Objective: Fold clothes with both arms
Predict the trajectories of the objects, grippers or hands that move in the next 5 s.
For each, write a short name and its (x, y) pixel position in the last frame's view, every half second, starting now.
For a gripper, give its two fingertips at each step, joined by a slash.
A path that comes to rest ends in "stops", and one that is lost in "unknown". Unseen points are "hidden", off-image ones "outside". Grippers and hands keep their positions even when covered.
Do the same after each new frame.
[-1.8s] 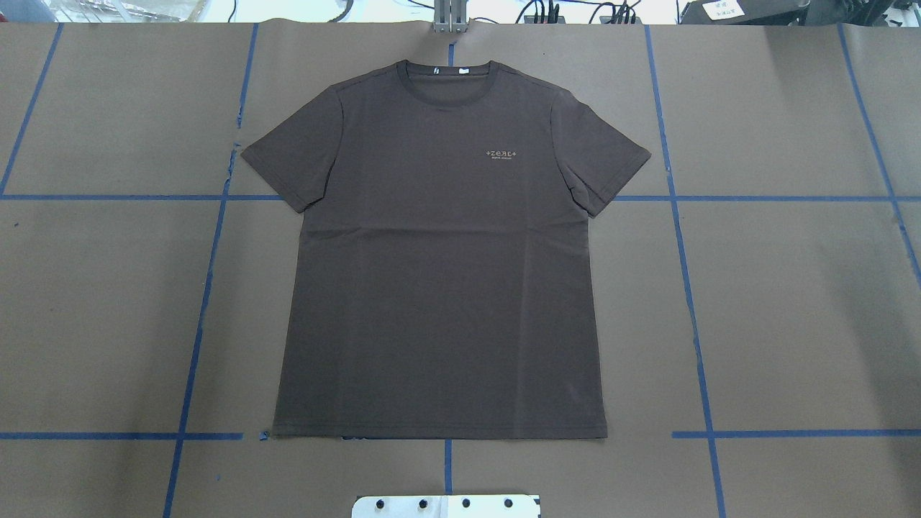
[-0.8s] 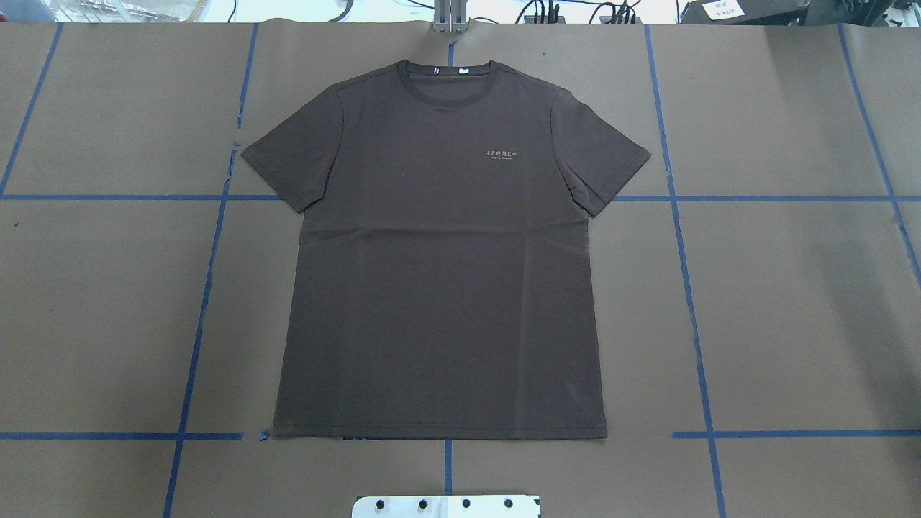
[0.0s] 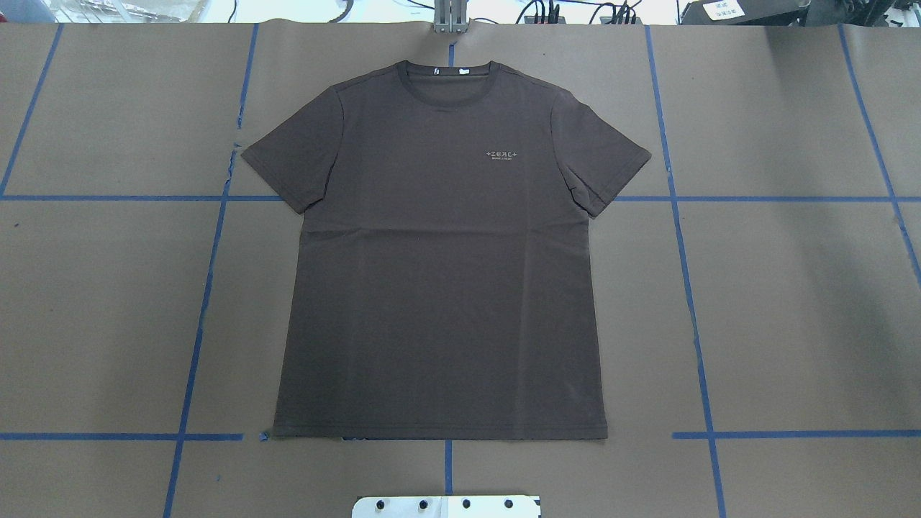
robot's left gripper: outside outside/(23, 57) outside/(29, 60) outside/(32, 63) stops
robot's right gripper: outside (748, 57)/(798, 65) (639, 98)/(675, 106) (624, 130)/(652, 135) (627, 142)/(653, 145) (630, 146)/(655, 150) (631, 147)/(653, 150) (640, 148)/(640, 148) (630, 140)/(630, 140) (633, 135)/(644, 136) (628, 137)/(661, 138)

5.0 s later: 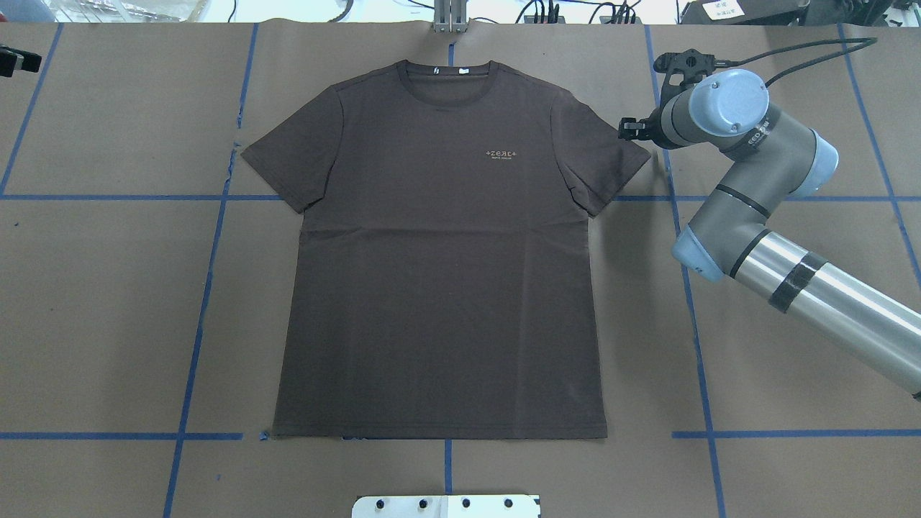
robot's left gripper: outside/(37, 62) outside/(39, 60) outside/(39, 59) outside/(40, 59) outside/(42, 61) outside/(44, 63) outside/(43, 64) outside/(44, 64) (62, 40)/(112, 70) (181, 73)/(229, 83) (214, 100)/(259, 98)
robot's right gripper: (628, 136)/(661, 138) (626, 145)/(656, 146) (626, 151)/(654, 152) (636, 152)/(641, 152) (621, 141)/(622, 141) (580, 116)/(581, 117) (548, 112)/(549, 113) (526, 116)/(540, 119) (521, 88)/(570, 96) (605, 67)/(659, 72) (684, 72)/(737, 72)

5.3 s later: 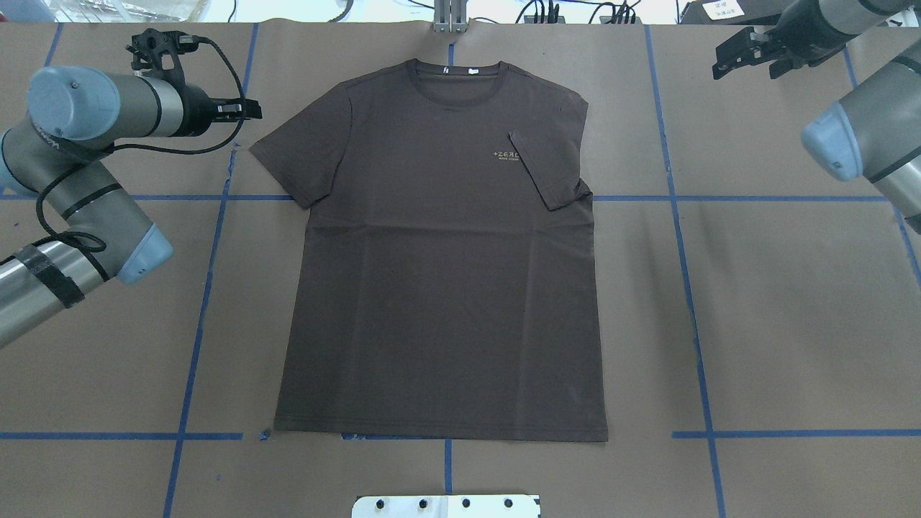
robot's left gripper: (226, 115)/(262, 113) (238, 123)/(269, 122) (246, 129)/(275, 128) (248, 137)/(277, 136) (247, 139)/(276, 139) (247, 142)/(275, 141) (264, 140)/(265, 140) (258, 140)/(270, 140) (254, 140)/(271, 141) stops

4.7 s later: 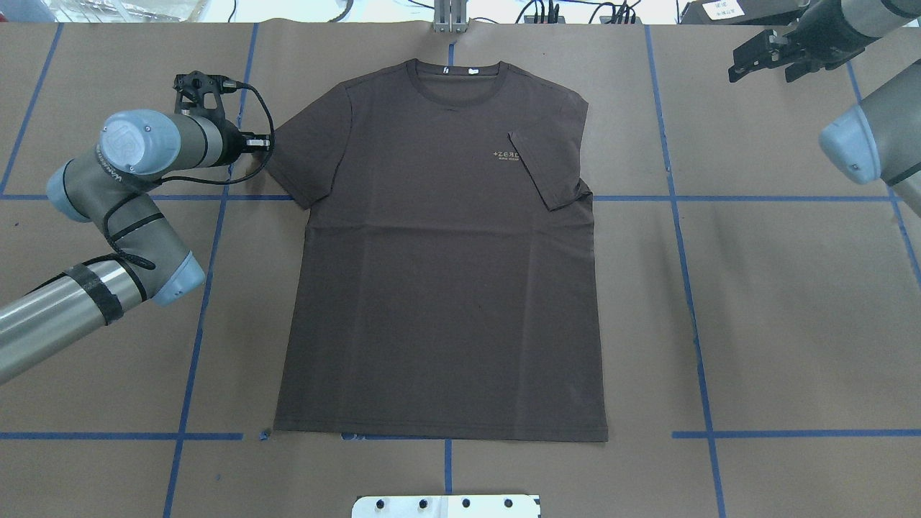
robot's left gripper: (251, 142)/(270, 142) (250, 142)/(268, 143) (250, 144)/(268, 145) (254, 144)/(265, 145) (269, 142)/(270, 142) (313, 131)/(314, 131) (359, 142)/(360, 141) (356, 139)/(380, 139) (330, 157)/(381, 163) (322, 243)/(373, 248) (299, 346)/(344, 347)
robot's right gripper: (731, 78)/(784, 77) (732, 78)/(784, 78) (732, 78)/(785, 78) (732, 79)/(785, 78) (733, 79)/(785, 78) (732, 78)/(784, 78) (730, 77)/(783, 77) (719, 78)/(771, 81) (670, 145)/(723, 151) (633, 288)/(690, 300) (608, 382)/(664, 397)

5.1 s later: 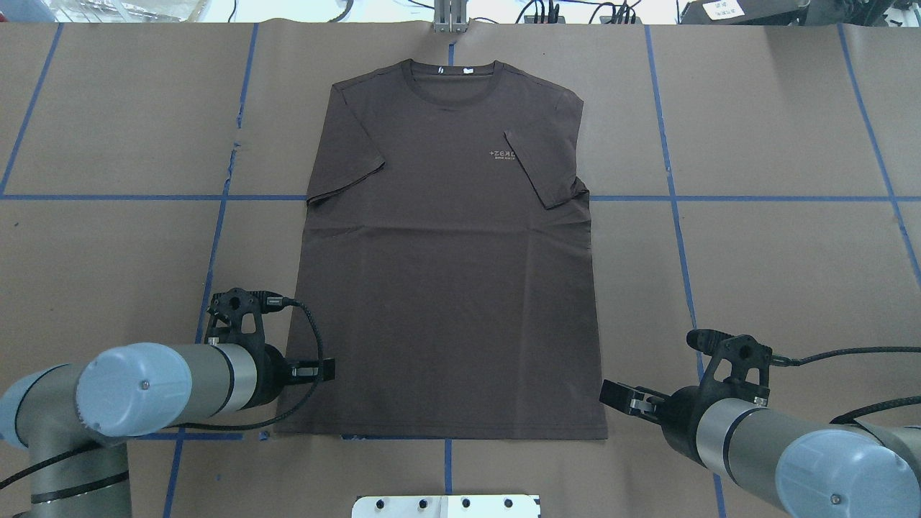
robot's left gripper: (294, 365)/(332, 365) (285, 401)/(308, 401) (276, 414)/(300, 414) (272, 416)/(296, 416) (274, 418)/(295, 418) (285, 419)/(286, 419) (287, 419)/(289, 419) (297, 418)/(298, 418) (300, 410)/(301, 410) stops
robot's right gripper: (607, 387)/(663, 403) (606, 391)/(662, 406) (606, 391)/(663, 407) (606, 392)/(663, 407) (606, 392)/(663, 407) (606, 392)/(663, 407) (603, 395)/(659, 410) (586, 398)/(629, 410) (579, 404)/(618, 417) (585, 416)/(620, 427) (588, 428)/(619, 437)

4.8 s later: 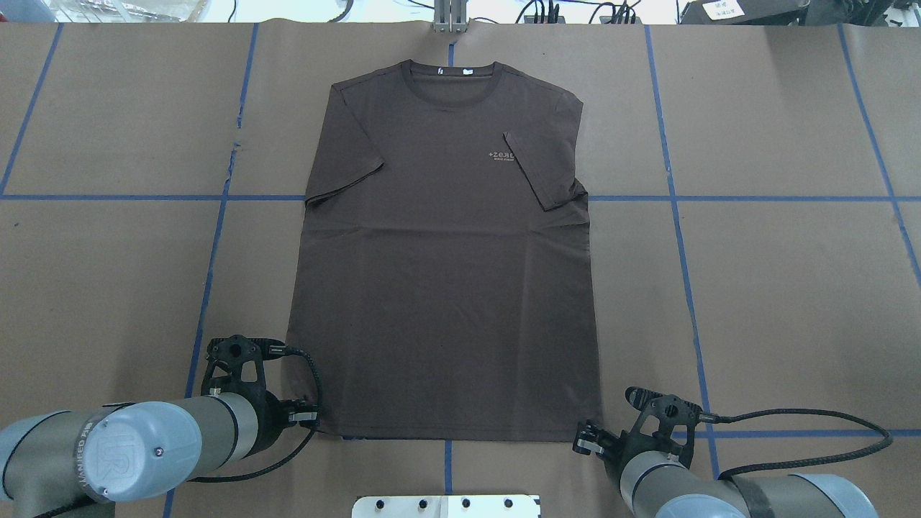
dark brown T-shirt: (446, 256) (446, 256) (446, 256) (445, 268) (444, 293) (442, 316) (441, 293) (440, 269) (439, 245) stops
robot's left gripper: (303, 405)/(304, 405) (303, 405)/(304, 405) (303, 404)/(304, 404) (292, 405)/(294, 405) (232, 444)/(233, 444) (261, 354)/(262, 354) (275, 220)/(276, 220) (289, 176)/(290, 177) (306, 169)/(307, 170) (306, 170)/(306, 170) (298, 166)/(316, 169)
robot's right gripper: (588, 426)/(621, 436) (591, 431)/(610, 436) (598, 433)/(599, 433) (605, 429)/(606, 429) (653, 445)/(655, 446) (645, 379)/(646, 379) (621, 259)/(622, 260) (597, 201)/(598, 202) (585, 179)/(586, 179) (585, 179)/(586, 179) (578, 177)/(590, 182)

